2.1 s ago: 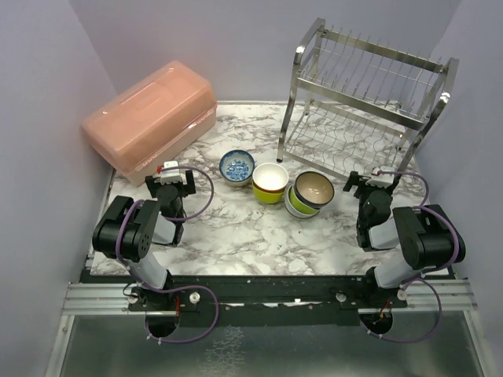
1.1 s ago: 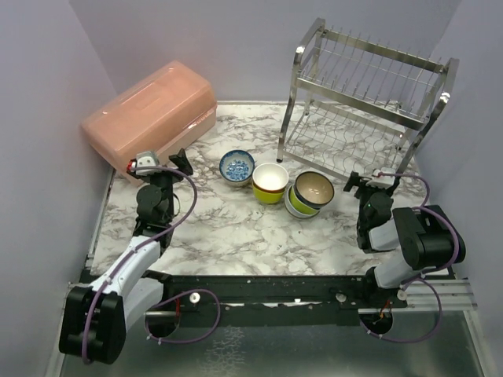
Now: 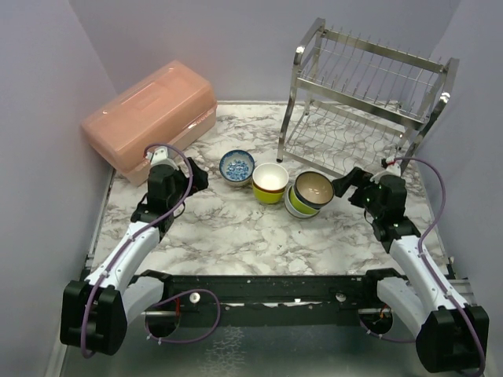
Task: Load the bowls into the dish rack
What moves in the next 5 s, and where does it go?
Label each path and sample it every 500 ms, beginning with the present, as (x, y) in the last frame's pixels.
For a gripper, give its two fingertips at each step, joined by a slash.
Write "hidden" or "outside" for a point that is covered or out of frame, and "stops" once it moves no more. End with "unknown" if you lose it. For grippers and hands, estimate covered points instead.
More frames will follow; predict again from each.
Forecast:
dark blue bowl with tan interior: (314, 190) (313, 189) (309, 189) (305, 190) (302, 191) (303, 189) (307, 187) (307, 188) (306, 190) (307, 189) (310, 184)
robot's left gripper: (183, 181)/(206, 173) (196, 184)/(217, 177) (221, 188)/(240, 184) (251, 185)/(271, 185) (257, 185)/(277, 186) (266, 188)/(286, 190) (268, 187)/(289, 189) (258, 181)/(281, 184) (245, 179)/(269, 181) (250, 183)/(274, 184) (268, 182)/(288, 183)
robot's right gripper: (334, 181)/(355, 189) (317, 187)/(333, 192) (317, 190)/(326, 192) (316, 194)/(321, 195) (316, 193)/(320, 193) (314, 192)/(320, 191) (317, 188)/(331, 188) (318, 190)/(332, 193) (318, 190)/(324, 191) (322, 188)/(323, 188) (325, 180)/(326, 180)

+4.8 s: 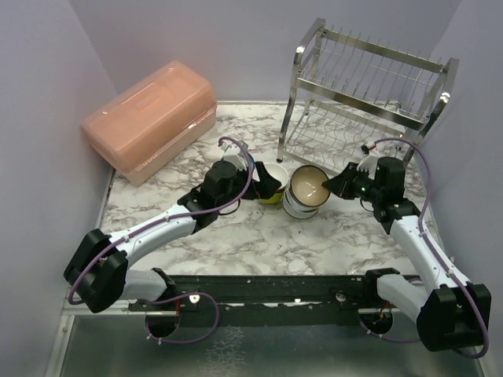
dark blue bowl with tan interior: (310, 186) (310, 181) (309, 179) (309, 178) (302, 183) (288, 186) (272, 186) (263, 185) (262, 184) (261, 183) (261, 181)
robot's left gripper: (259, 182)/(281, 184) (282, 185)/(298, 187) (297, 190)/(310, 192) (301, 187)/(311, 188) (297, 193)/(308, 193) (277, 192)/(291, 192) (255, 193)/(273, 194) (253, 195)/(271, 196) (252, 195)/(270, 197) (251, 191)/(269, 193) (251, 189)/(269, 191)
robot's right gripper: (324, 183)/(325, 183) (323, 176)/(324, 176) (321, 174)/(322, 174) (321, 173)/(322, 173) (317, 173)/(327, 172) (320, 171)/(337, 173) (320, 163)/(338, 171) (317, 143)/(334, 150) (311, 155)/(322, 159) (307, 163)/(316, 166) (303, 170)/(311, 173)

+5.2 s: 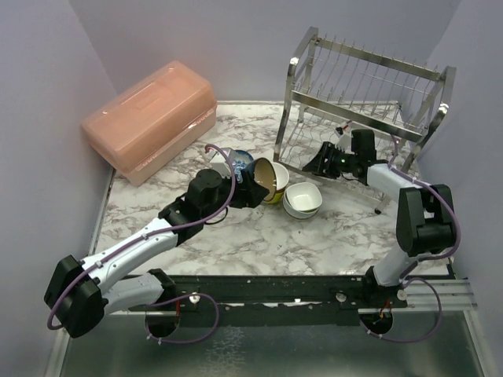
dark blue bowl with tan interior: (260, 180) (256, 177) (252, 177) (252, 177) (256, 179) (262, 180) (267, 182) stops
robot's right gripper: (302, 170)/(310, 173) (298, 173)/(306, 177) (301, 179)/(306, 182) (303, 197)/(308, 200) (308, 202)/(314, 203) (339, 183)/(359, 190) (369, 182)/(389, 195) (382, 183)/(402, 200) (384, 179)/(398, 192) (385, 188)/(390, 192) (375, 193)/(380, 196)

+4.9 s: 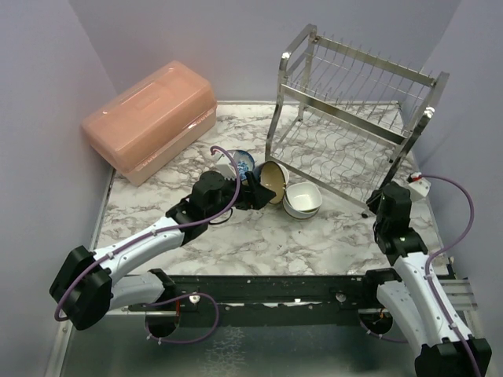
dark blue bowl with tan interior: (269, 183) (286, 179) (304, 175) (325, 171) (337, 173) (344, 169) (351, 169) (353, 178) (357, 180) stops
robot's left gripper: (259, 192)/(275, 194) (266, 187)/(283, 189) (289, 181)/(305, 187) (312, 173)/(328, 183) (322, 174)/(339, 187) (330, 168)/(347, 181) (339, 167)/(355, 179) (341, 173)/(356, 188) (346, 176)/(361, 191) (345, 173)/(363, 190) (336, 159)/(359, 178)
robot's right gripper: (376, 192)/(381, 195) (364, 187)/(381, 197) (362, 182)/(386, 195) (368, 180)/(392, 193) (373, 181)/(397, 196) (381, 181)/(405, 196) stops

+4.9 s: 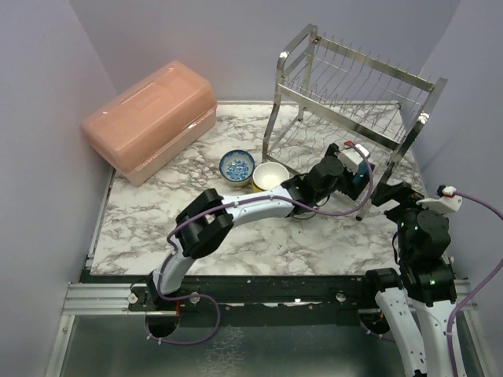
robot's left gripper: (343, 161)/(365, 180) (305, 170)/(329, 188) (284, 168)/(310, 183) (269, 159)/(296, 165) (257, 161)/(284, 163) (254, 159)/(280, 161) stops
robot's right gripper: (383, 182)/(408, 197) (368, 184)/(392, 195) (338, 193)/(358, 201) (328, 194)/(346, 202) (327, 194)/(345, 203) (333, 185)/(354, 194) (328, 185)/(348, 193) (316, 195)/(329, 201) (316, 198)/(323, 203) (318, 200)/(319, 200) (319, 198)/(319, 198)

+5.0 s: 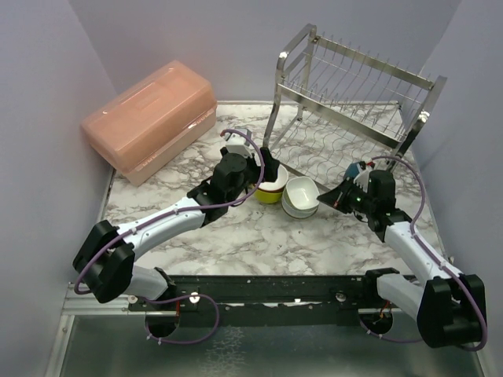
square green bowl with white interior: (302, 193) (302, 188) (308, 182) (314, 177) (318, 172) (320, 168) (321, 166) (320, 168) (320, 168) (319, 167) (313, 170)
robot's left gripper: (252, 160)/(278, 161) (252, 159)/(278, 160) (257, 161)/(280, 161) (261, 159)/(283, 160) (278, 158)/(294, 165) (298, 174)/(310, 181) (310, 174)/(319, 182) (312, 176)/(318, 181) (312, 176)/(318, 181) (311, 175)/(318, 179) (305, 178)/(314, 182)
robot's right gripper: (319, 198)/(319, 198) (318, 193)/(318, 193) (320, 187)/(320, 187) (331, 183)/(331, 183) (337, 177)/(337, 177) (339, 174)/(339, 174) (338, 174)/(338, 174) (336, 175)/(336, 175) (334, 173)/(338, 176) (330, 172)/(343, 179) (337, 179)/(353, 187)

